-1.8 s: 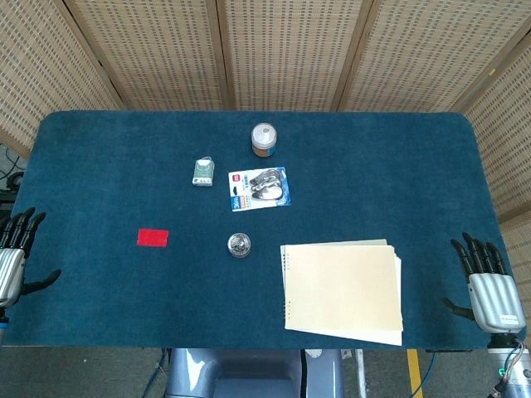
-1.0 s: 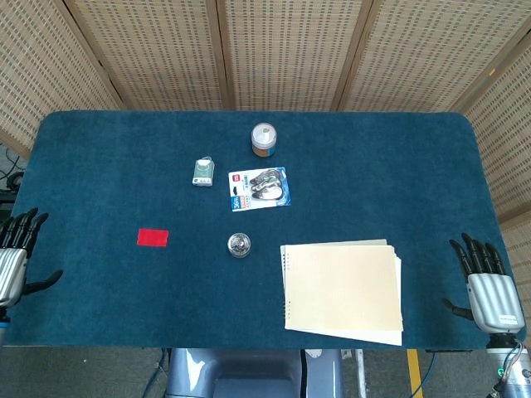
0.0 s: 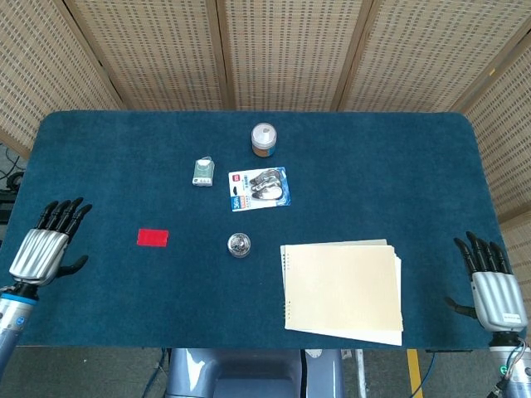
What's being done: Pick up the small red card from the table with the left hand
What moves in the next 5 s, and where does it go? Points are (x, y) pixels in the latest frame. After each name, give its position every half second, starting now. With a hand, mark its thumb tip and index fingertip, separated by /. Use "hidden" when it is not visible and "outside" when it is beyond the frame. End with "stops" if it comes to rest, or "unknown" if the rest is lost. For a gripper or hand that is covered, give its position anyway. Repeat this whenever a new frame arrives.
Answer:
left robot hand: (87, 256)/(91, 205) (103, 256)/(114, 208) (116, 255)/(134, 212) (123, 254)/(142, 214) (129, 250)/(148, 212) (133, 246)/(152, 209) (136, 244)/(155, 209) (137, 243)/(156, 208) (139, 241)/(158, 204) (141, 236)/(158, 198) (142, 230)/(156, 192)
right robot hand: (446, 298)/(455, 239) (448, 296)/(458, 237) (449, 295)/(460, 236) (448, 294)/(459, 236) (450, 294)/(462, 235) stops

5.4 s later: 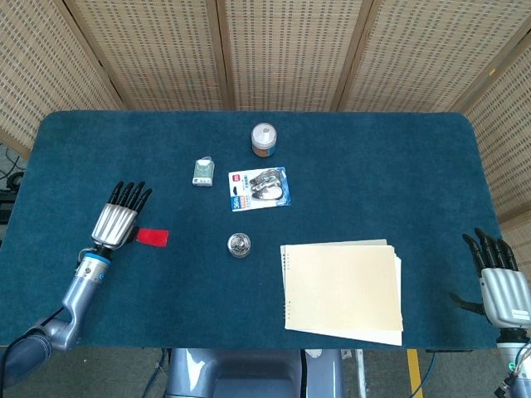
left robot hand: (138, 227)/(152, 189) (145, 241)/(156, 211) (133, 250)/(140, 234) (129, 247)/(136, 235) (135, 245)/(141, 235) (136, 244)/(141, 235) (139, 243)/(144, 235) (141, 243)/(145, 236) (143, 241)/(145, 235) (141, 237)/(144, 232) (154, 232)/(157, 226)

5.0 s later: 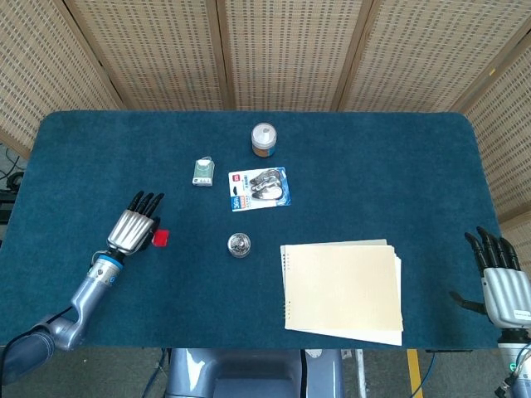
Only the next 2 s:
small red card: (158, 236) hidden (166, 231) (123, 250) (91, 270)
left robot hand: (154, 232)/(157, 226) (173, 231)/(177, 226) (157, 227)/(161, 211) (111, 245)/(114, 205) (79, 268)/(75, 219)

